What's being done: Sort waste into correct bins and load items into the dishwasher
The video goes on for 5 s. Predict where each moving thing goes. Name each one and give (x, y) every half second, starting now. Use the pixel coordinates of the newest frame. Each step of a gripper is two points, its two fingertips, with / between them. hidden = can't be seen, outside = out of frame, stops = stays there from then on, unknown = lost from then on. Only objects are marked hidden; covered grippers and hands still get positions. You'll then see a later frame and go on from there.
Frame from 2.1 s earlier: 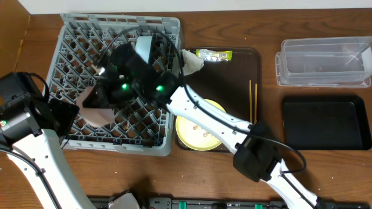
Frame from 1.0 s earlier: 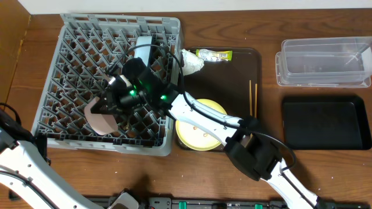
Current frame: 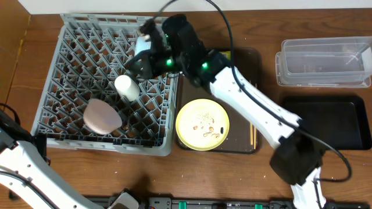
pink bowl: (102, 117) (95, 122) (95, 122) (95, 122) (95, 122) (95, 120) (88, 109) (85, 83) (84, 76) (76, 83) (69, 89)
left gripper: (45, 136)/(45, 158) (41, 139)/(45, 162) (47, 126)/(48, 152) (64, 110)/(58, 134) (87, 118)/(78, 138) (88, 126)/(80, 136) (79, 123)/(74, 127) (80, 90)/(76, 97) (79, 77)/(77, 83) (68, 78)/(70, 84) (57, 80)/(63, 85)
right gripper: (126, 66)/(135, 74) (91, 125)/(104, 131) (124, 102)/(132, 112) (172, 71)/(180, 79) (173, 75)/(181, 84) (174, 76)/(182, 84) (176, 77)/(184, 85) (180, 76)/(189, 87) (195, 71)/(204, 83) (214, 65)/(222, 76) (234, 58)/(239, 68)

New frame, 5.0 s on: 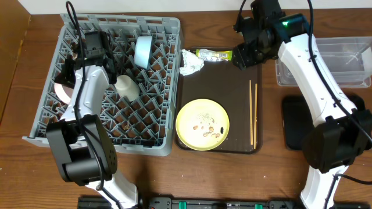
pink bowl: (69, 89) (50, 84) (47, 81) (63, 81) (70, 77) (85, 80) stops
left gripper: (57, 80)/(63, 85) (38, 75)/(44, 80) (36, 72)/(41, 77) (52, 71)/(58, 75) (59, 60)/(64, 67) (63, 55)/(71, 60) (79, 47)/(86, 53) (89, 43)/(97, 50) (131, 31)/(139, 42) (157, 34)/(164, 51) (138, 53)/(146, 73)
right gripper: (234, 58)/(239, 68) (233, 58)/(239, 68) (233, 59)/(239, 69) (233, 60)/(239, 70) (233, 60)/(239, 70) (232, 63)/(238, 73) (230, 63)/(237, 74) (227, 64)/(234, 75) (233, 58)/(237, 71) (248, 51)/(247, 61) (235, 49)/(234, 59)

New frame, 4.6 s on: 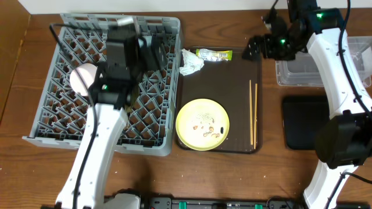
yellow-green snack wrapper: (214, 55) (214, 55) (214, 55) (212, 55) (210, 54) (218, 56) (218, 56) (218, 56) (219, 56) (222, 58) (274, 53)
left gripper: (159, 39)/(165, 63) (130, 57)/(139, 77) (102, 74)/(114, 91) stops
right gripper: (245, 50)/(244, 59) (231, 48)/(230, 59) (217, 47)/(216, 58) (216, 50)/(215, 59) (221, 51)/(221, 57) (251, 31)/(251, 40) (240, 30)/(244, 41) (210, 53)/(214, 66) (216, 56)/(213, 70) (222, 57)/(221, 65) (273, 52)/(273, 56)

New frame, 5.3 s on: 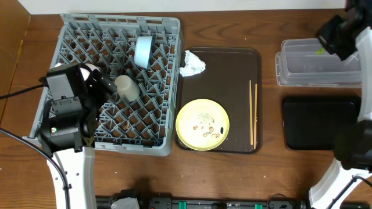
yellow-green snack wrapper: (331, 46) (344, 51) (345, 67) (346, 71) stops
crumpled white napkin: (192, 64) (192, 64) (192, 64) (192, 64) (200, 61) (220, 55) (272, 61) (314, 66) stops
right gripper: (327, 44)/(330, 49) (337, 49)/(339, 55) (267, 21)/(272, 32) (199, 45)/(203, 59) (200, 56)/(203, 69) (219, 55)/(221, 60) (264, 44)/(276, 60) (286, 43)/(303, 65) (229, 75)/(230, 90) (222, 95)/(223, 107) (217, 101)/(224, 112)

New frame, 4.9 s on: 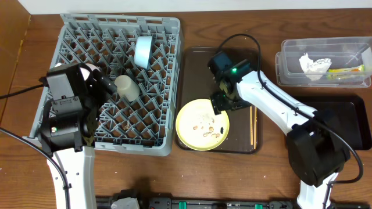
wooden chopstick: (251, 113) (251, 113) (251, 113) (244, 112) (191, 73) (160, 54) (165, 56) (167, 80) (167, 86) stops
right gripper: (213, 101)/(217, 114) (235, 103)/(251, 105) (237, 111)/(255, 111) (241, 109)/(246, 109) (189, 71)/(193, 74) (158, 55)/(161, 59) (163, 57)/(166, 61) (167, 58)/(169, 69) (239, 80)/(257, 82) (243, 105)/(260, 106) (244, 108)/(260, 109)

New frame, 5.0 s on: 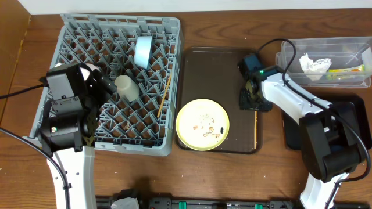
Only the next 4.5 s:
wooden chopstick: (255, 116) (242, 101) (197, 47) (159, 60) (171, 58) (170, 72) stops
left gripper: (102, 74)/(115, 91) (102, 74)/(115, 91) (102, 74)/(115, 91) (102, 74)/(115, 91) (102, 74)/(115, 91) (102, 74)/(115, 91) (102, 73)/(115, 90) (99, 69)/(113, 86) (141, 88)/(148, 105) (167, 95)/(170, 114)
right gripper: (244, 108)/(260, 109) (240, 95)/(245, 96) (196, 41)/(199, 46) (158, 54)/(161, 59) (169, 50)/(172, 56) (183, 48)/(187, 60) (266, 37)/(269, 50) (305, 80)/(309, 90) (280, 90)/(282, 101) (258, 86)/(262, 98)

